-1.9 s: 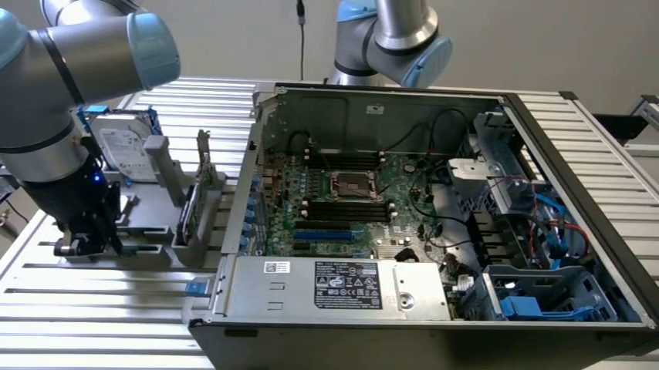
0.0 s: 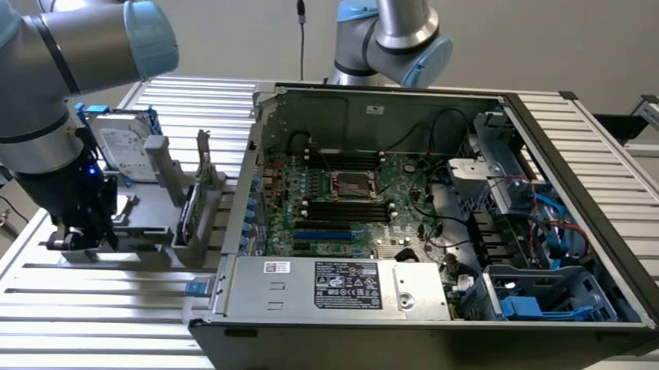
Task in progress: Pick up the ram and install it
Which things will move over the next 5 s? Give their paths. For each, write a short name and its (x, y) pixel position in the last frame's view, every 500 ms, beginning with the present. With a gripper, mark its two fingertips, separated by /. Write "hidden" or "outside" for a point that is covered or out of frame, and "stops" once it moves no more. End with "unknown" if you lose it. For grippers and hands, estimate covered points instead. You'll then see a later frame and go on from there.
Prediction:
green RAM stick: (110, 245) (104, 237) (99, 230) (100, 221) (105, 211) (116, 199) (127, 187) (138, 175) (151, 164) (166, 153) (180, 142)
gripper: (109, 245)/(108, 248) (105, 239)/(103, 242) (100, 230)/(99, 232) (100, 220)/(99, 223) (105, 210)/(104, 212) (115, 198)/(114, 201) (127, 186)/(126, 188) (140, 173)/(139, 175) (154, 158)/(153, 161) (169, 143)/(167, 145) (183, 130)/(181, 133)

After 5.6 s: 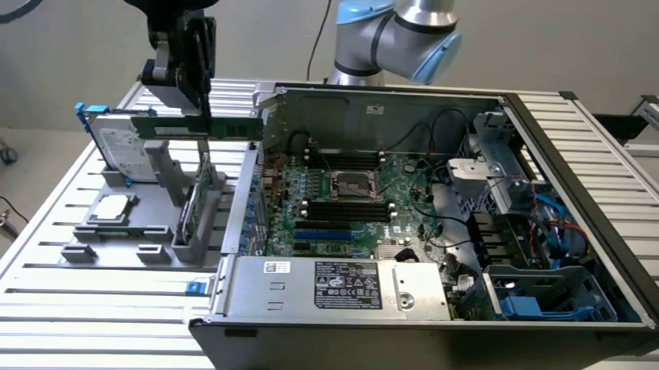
green RAM stick: (198, 128) (219, 126) (242, 127) (263, 129) (283, 131) (302, 135) (321, 140) (333, 145) (338, 148) (340, 150) (343, 152)
gripper: (203, 125)/(202, 127) (223, 122)/(222, 124) (245, 124)/(245, 126) (266, 125)/(266, 127) (286, 128)/(286, 130) (305, 133)/(305, 135) (323, 138)/(323, 140) (336, 143)/(336, 145) (340, 146)/(340, 148) (342, 148)/(342, 150) (345, 150)/(345, 152)

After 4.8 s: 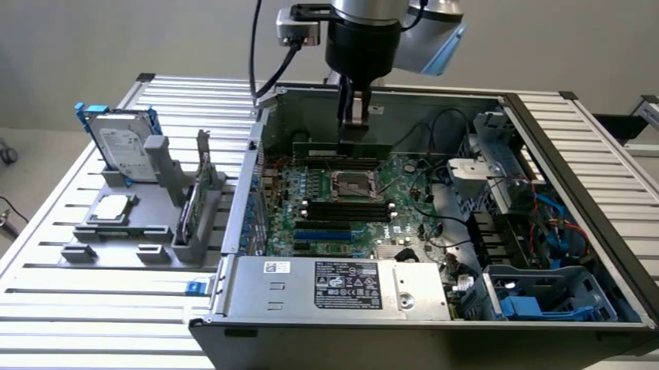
green RAM stick: (342, 151) (345, 153) (349, 155) (352, 157) (356, 159) (357, 159) (357, 159) (357, 159) (357, 163) (356, 167) (355, 172)
gripper: (344, 149)/(344, 151) (348, 152)/(349, 154) (355, 155)/(355, 157) (358, 158)/(358, 159) (359, 157)/(359, 159) (359, 157)/(359, 159) (359, 157)/(359, 159) (359, 157)/(359, 159) (358, 160)/(358, 162) (357, 166)/(357, 168) (356, 171)/(356, 173)

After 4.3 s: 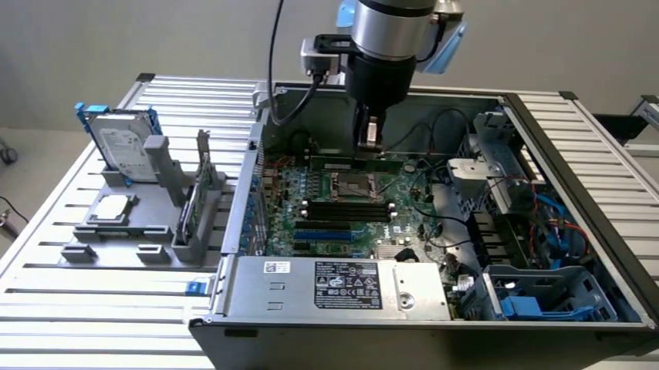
green RAM stick: (356, 164) (355, 170) (354, 175) (353, 181) (351, 187) (350, 192) (349, 197) (349, 200) (349, 204) stops
gripper: (357, 164)/(357, 166) (356, 170)/(356, 172) (355, 174)/(356, 176) (354, 179)/(354, 181) (352, 185)/(352, 187) (351, 190)/(351, 192) (351, 194)/(351, 196) (350, 198)/(350, 200) (350, 202)/(350, 204) stops

